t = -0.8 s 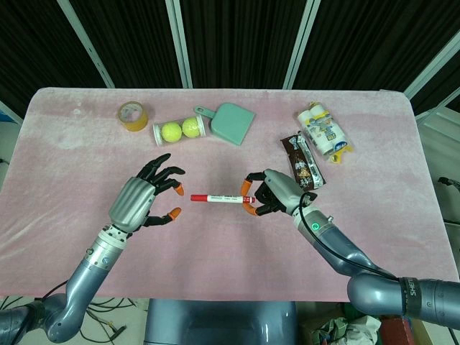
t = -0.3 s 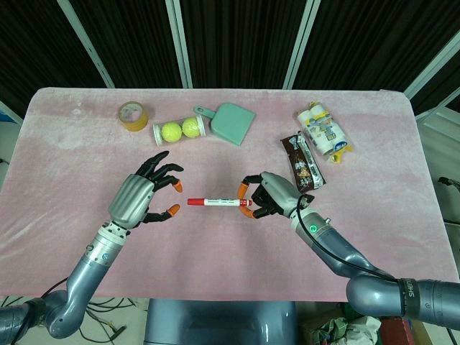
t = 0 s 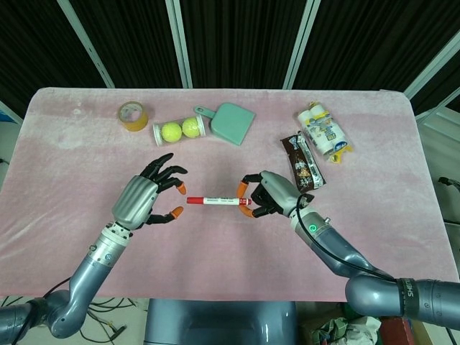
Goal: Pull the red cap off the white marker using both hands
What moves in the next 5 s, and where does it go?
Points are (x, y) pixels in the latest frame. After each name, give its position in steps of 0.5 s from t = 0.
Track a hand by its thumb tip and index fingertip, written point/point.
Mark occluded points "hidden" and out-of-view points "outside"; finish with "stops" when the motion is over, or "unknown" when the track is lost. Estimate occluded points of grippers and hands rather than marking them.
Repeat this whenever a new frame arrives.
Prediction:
white marker: (226, 201) (224, 203) (223, 204) (223, 205) (228, 204) (242, 201) (258, 205) (264, 211) (266, 211) (269, 211) (266, 222)
red marker cap: (195, 201) (194, 203) (192, 203) (193, 203) (191, 203) (178, 198) (160, 196) (157, 196) (162, 197) stops
left robot hand: (182, 208)/(184, 193) (187, 208)/(189, 196) (188, 207)/(189, 199) (189, 206)/(190, 199) (187, 205)/(187, 199) (174, 201)/(174, 194) (156, 198)/(156, 192) (152, 210)/(151, 184) (151, 213)/(145, 169) (139, 210)/(131, 158) (129, 205)/(118, 152)
right robot hand: (240, 205)/(239, 198) (239, 207)/(238, 199) (238, 208)/(237, 200) (239, 208)/(238, 201) (244, 208)/(243, 200) (258, 205)/(257, 197) (274, 210)/(273, 203) (278, 216)/(278, 209) (280, 215)/(280, 209) (282, 216)/(282, 209) (278, 231)/(279, 194)

